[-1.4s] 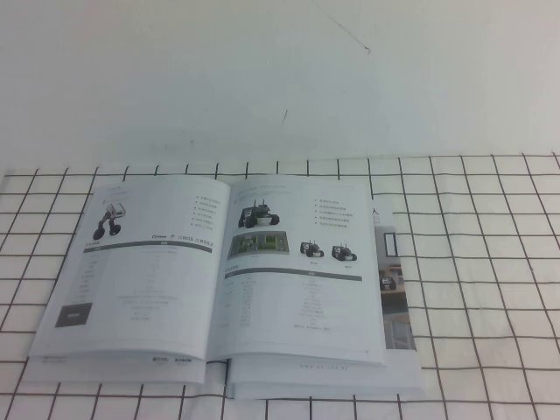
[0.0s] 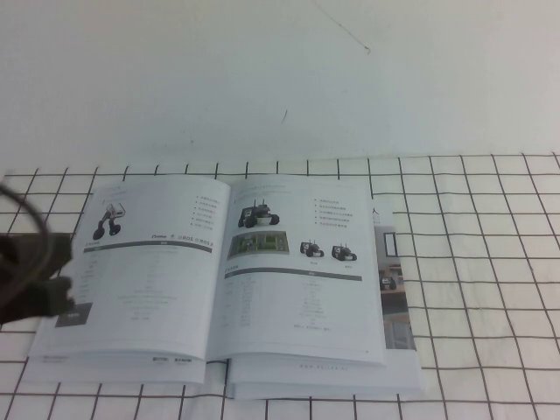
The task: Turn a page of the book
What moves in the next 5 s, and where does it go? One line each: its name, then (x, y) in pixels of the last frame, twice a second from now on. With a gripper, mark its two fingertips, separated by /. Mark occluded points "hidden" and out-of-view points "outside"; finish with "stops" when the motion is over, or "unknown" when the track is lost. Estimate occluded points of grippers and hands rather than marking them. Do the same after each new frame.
printed book page: (297, 267) (297, 267) (297, 267) (296, 264) (294, 260) (291, 253) (290, 250) (298, 256) (302, 260) (295, 255) (284, 244)
robot's left gripper: (37, 213)/(37, 213) (133, 240)/(133, 240) (134, 252)/(134, 252) (138, 263)/(138, 263) (139, 262)/(139, 262) (139, 260)/(139, 260) (145, 241)/(146, 241) (157, 232)/(157, 232) (160, 257)/(160, 257) (161, 262)/(161, 262) (162, 262)/(162, 262)
robot's right gripper: outside (543, 289)/(543, 289) (375, 262)/(379, 260) (355, 250)/(383, 249) (350, 249)/(379, 251) (344, 243)/(372, 245) (346, 242)/(372, 240) (351, 222)/(378, 219) (352, 252)/(379, 253) (350, 254)/(378, 257) (311, 221)/(336, 230)

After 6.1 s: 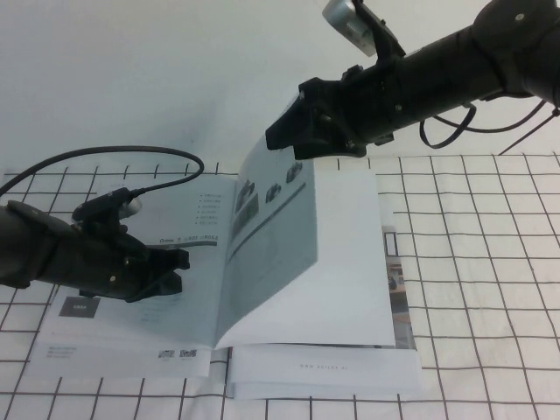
printed book page: (270, 218) (305, 253) (305, 253) (307, 242) (303, 226) (306, 231) (309, 241) (310, 243) (309, 247) stops
robot's left gripper: (164, 259)/(164, 259) (166, 257)/(167, 257) (167, 256)/(167, 256) (168, 255)/(168, 255) (169, 255)/(169, 255) (169, 255)/(169, 255) (171, 255)/(171, 255) (172, 253)/(172, 253) stops
robot's right gripper: (284, 117)/(308, 128) (362, 220)/(391, 219) (360, 255)/(389, 256) (353, 239)/(382, 241) (347, 202)/(376, 204) (340, 196)/(368, 199) (346, 159)/(375, 159) (351, 238)/(379, 237) (355, 244)/(383, 243) (347, 237)/(375, 239) (352, 245)/(380, 247)

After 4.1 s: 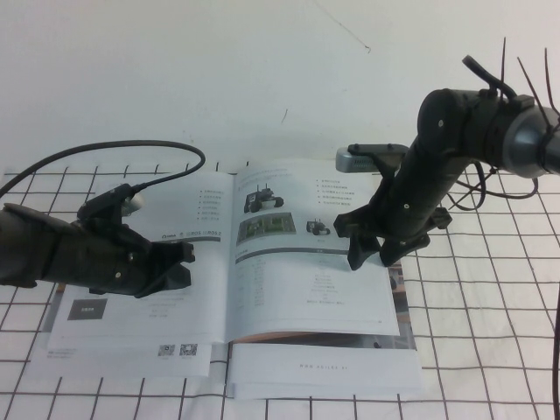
printed book page: (309, 248) (309, 248) (309, 249) (306, 247) (290, 238) (254, 218) (214, 205) (182, 205) (151, 223) (139, 251) (145, 252)
robot's left gripper: (173, 252)/(173, 252) (174, 250)/(174, 250) (174, 250)/(174, 250) (175, 250)/(175, 250) (175, 250)/(175, 250) (175, 250)/(175, 250) (175, 250)/(175, 250) (149, 191)/(150, 191) (120, 141)/(120, 141) (154, 219)/(154, 219) (163, 241)/(163, 241)
robot's right gripper: (356, 243)/(384, 242) (340, 234)/(367, 237) (354, 247)/(382, 249) (358, 258)/(385, 256) (346, 254)/(372, 253) (290, 216)/(312, 223) (246, 154)/(262, 169) (245, 151)/(260, 166) (252, 174)/(269, 184) (250, 188)/(265, 198) (265, 191)/(280, 196)

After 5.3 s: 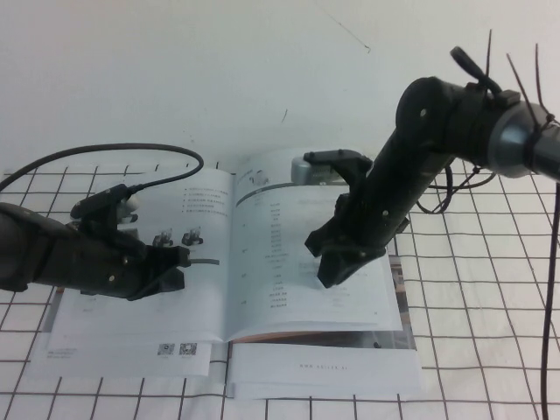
robot's left gripper: (166, 253)/(166, 253) (165, 250)/(165, 250) (128, 130)/(128, 130) (38, 171)/(38, 171) outside outside outside (6, 327)/(7, 327) (12, 376)/(12, 376) outside outside
robot's right gripper: (324, 258)/(332, 256) (345, 269)/(347, 269) (379, 184)/(380, 183) (484, 159)/(486, 157) outside outside outside stops

